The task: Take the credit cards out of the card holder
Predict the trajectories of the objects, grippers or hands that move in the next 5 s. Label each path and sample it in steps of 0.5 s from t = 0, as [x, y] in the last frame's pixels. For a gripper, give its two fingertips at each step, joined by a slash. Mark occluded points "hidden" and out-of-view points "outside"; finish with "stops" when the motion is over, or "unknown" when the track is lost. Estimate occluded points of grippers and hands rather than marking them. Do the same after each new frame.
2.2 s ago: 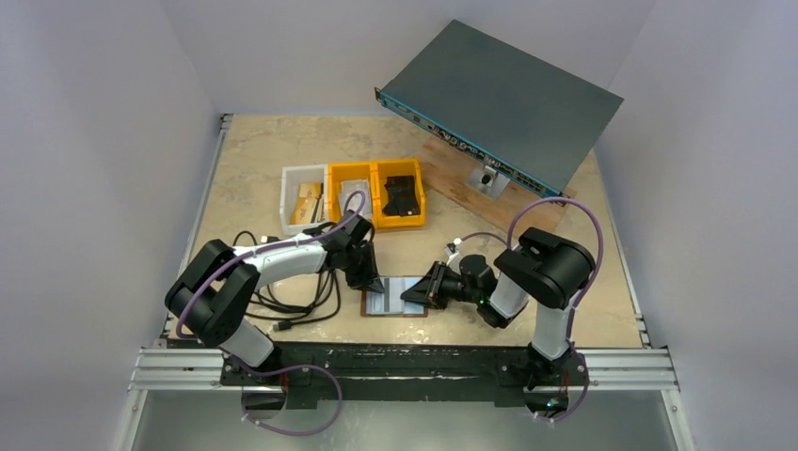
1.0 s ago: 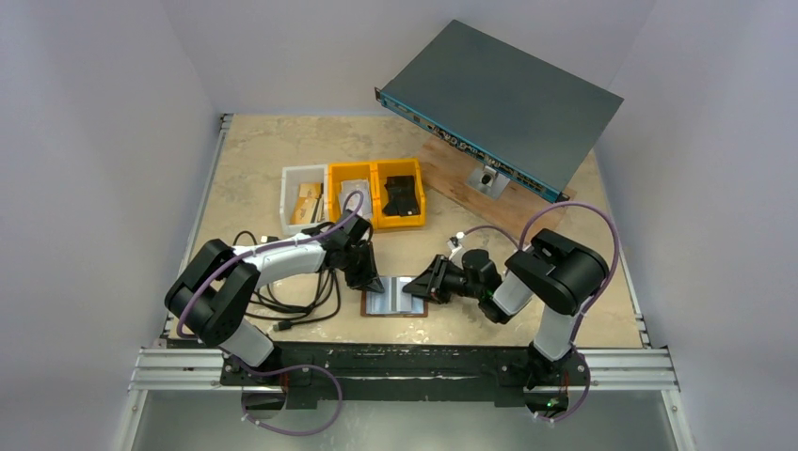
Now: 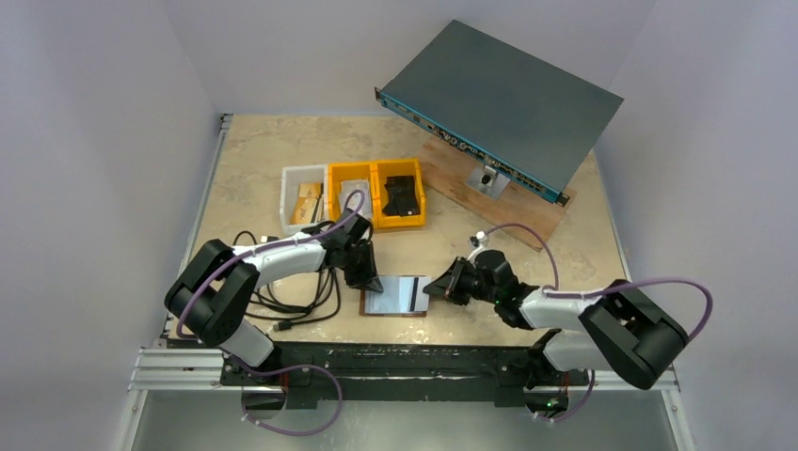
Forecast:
white card with black stripe: [421, 294] [408, 271] [395, 254] [386, 248] [382, 249] [354, 209] [352, 197] stops
robot's left gripper: [380, 288]/[381, 288] [367, 260]/[387, 255] [364, 251]/[377, 246] [372, 253]/[380, 249] [379, 252]/[379, 252] [357, 210]/[358, 210] [343, 185]/[349, 183] [334, 198]/[348, 193] [321, 253]/[335, 248] [327, 273]/[341, 268] [354, 285]/[362, 282]
robot's right gripper: [424, 288]/[425, 289] [415, 267]/[416, 268] [396, 246]/[396, 246] [391, 242]/[391, 243] [386, 244]/[388, 247] [394, 237]/[419, 246] [411, 243]/[440, 249] [387, 265]/[418, 266] [370, 285]/[393, 281] [372, 292]/[393, 289] [382, 291]/[388, 291]

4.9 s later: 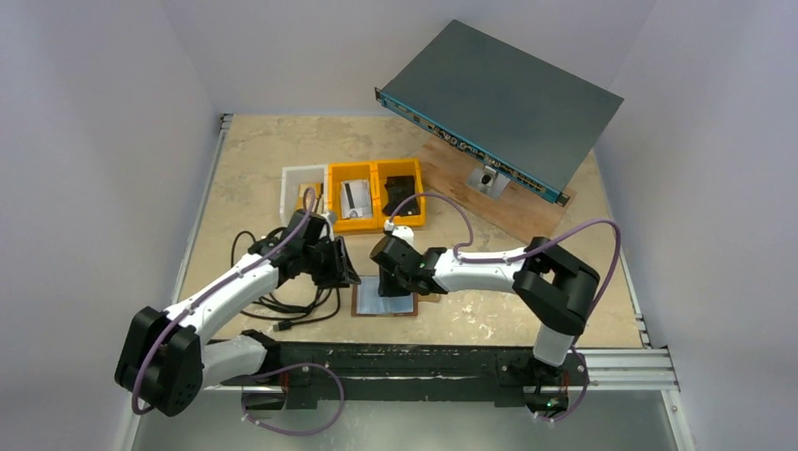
robot's left gripper: [350, 284]/[359, 280] [369, 287]/[371, 286] [361, 286]/[364, 285] [368, 287]/[372, 286] [374, 288]/[374, 288] [375, 290]/[376, 290] [392, 288]/[392, 288] [380, 287]/[384, 286] [348, 281]/[354, 279] [350, 282]/[356, 279] [365, 289]/[368, 288]
robot's right gripper: [381, 291]/[388, 291] [382, 291]/[385, 291] [382, 292]/[384, 292] [382, 292]/[383, 292] [379, 291]/[385, 292] [382, 282]/[395, 283] [397, 276]/[410, 277] [396, 283]/[409, 283] [373, 290]/[391, 287] [378, 294]/[394, 291] [382, 296]/[384, 295]

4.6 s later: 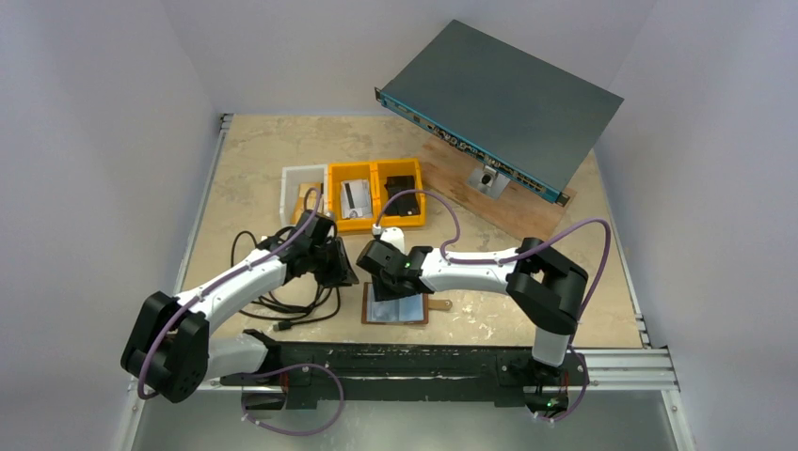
robot's left gripper: [352, 282]/[357, 280] [368, 293]/[370, 293] [375, 300]/[376, 300] [379, 301]/[380, 301] [386, 301]/[387, 301] [405, 297]/[405, 297] [396, 289]/[397, 289] [365, 299]/[367, 299] [366, 306]/[367, 305] stops
robot's right gripper: [380, 295]/[392, 292] [384, 296]/[386, 296] [390, 297]/[392, 297] [383, 294]/[385, 295] [382, 288]/[393, 291] [403, 278]/[417, 282] [395, 288]/[408, 288] [379, 301]/[392, 300] [376, 303]/[390, 303] [377, 311]/[388, 311] [378, 311]/[390, 312]

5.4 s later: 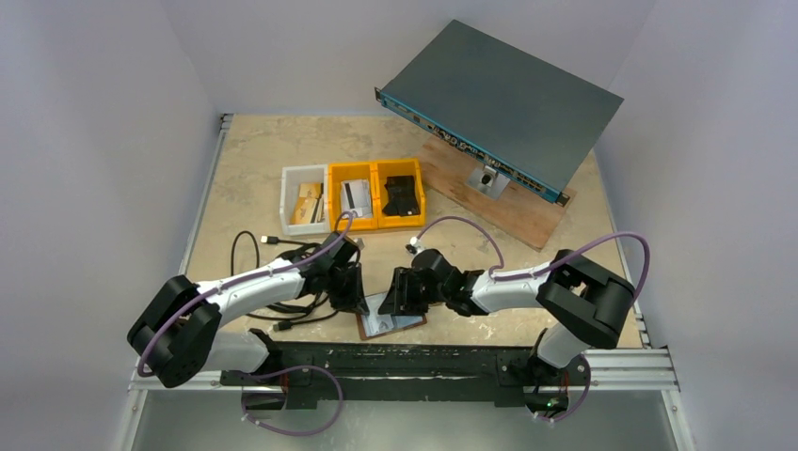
silver card with printed picture: [378, 316] [379, 316] [381, 315] [384, 314] [386, 313] [388, 313] [388, 313] [389, 313] [389, 312] [392, 311] [397, 308]
robot's right gripper: [379, 311]/[390, 313] [380, 311]/[389, 313] [386, 309]/[394, 312] [392, 310]/[396, 312] [393, 310]/[394, 310] [397, 308]/[399, 309] [395, 309]/[397, 310] [397, 308]/[400, 309] [394, 309]/[397, 310] [399, 307]/[400, 307] [404, 305]/[405, 305]

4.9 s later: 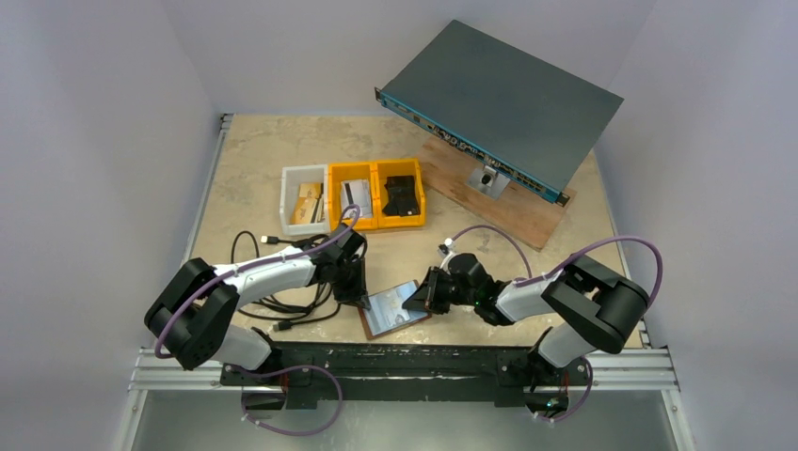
silver card with printed picture: [397, 308] [401, 306] [407, 304] [411, 299] [406, 281] [396, 272] [387, 263] [381, 264] [359, 214] [355, 198] [357, 198]
robot's left gripper: [367, 305]/[368, 305] [367, 305]/[368, 305] [366, 305]/[367, 305] [357, 303]/[359, 303] [360, 280]/[375, 276] [374, 277]/[386, 268] [380, 268]/[388, 260] [382, 264]/[383, 264] [356, 202]/[357, 202] [354, 189]/[356, 188] [336, 190]/[359, 181]
robot's right gripper: [404, 304]/[405, 305] [407, 305]/[408, 305] [415, 302]/[416, 303] [421, 298]/[422, 298] [413, 278]/[414, 278] [402, 265]/[403, 265] [395, 260]/[396, 260] [395, 259]/[409, 268] [408, 252]/[434, 260] [418, 254]/[446, 261] [415, 260]/[444, 264]

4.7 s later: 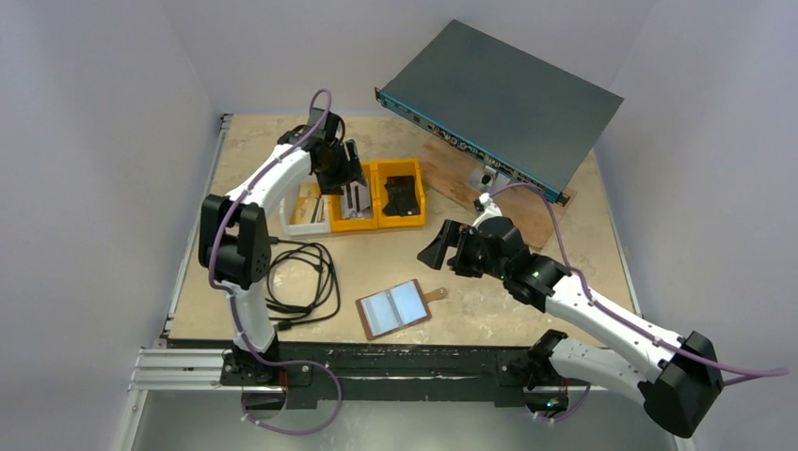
robot's left gripper: [344, 192]/[365, 184] [326, 208]/[350, 199] [320, 262]/[343, 253] [326, 266]/[348, 258] [336, 272]/[355, 265] [368, 296]/[369, 295] [369, 301]/[370, 301] [371, 301]/[372, 300] [384, 294]/[384, 293] [405, 299]/[406, 299] [396, 289]/[398, 288]
robot's right gripper: [419, 255]/[448, 261] [396, 275]/[425, 274] [373, 305]/[398, 296] [376, 314]/[395, 306] [384, 309]/[387, 308] [384, 307]/[386, 307] [385, 302]/[389, 303] [388, 295]/[396, 296] [398, 291]/[407, 292] [406, 284]/[415, 285] [396, 292]/[407, 291]

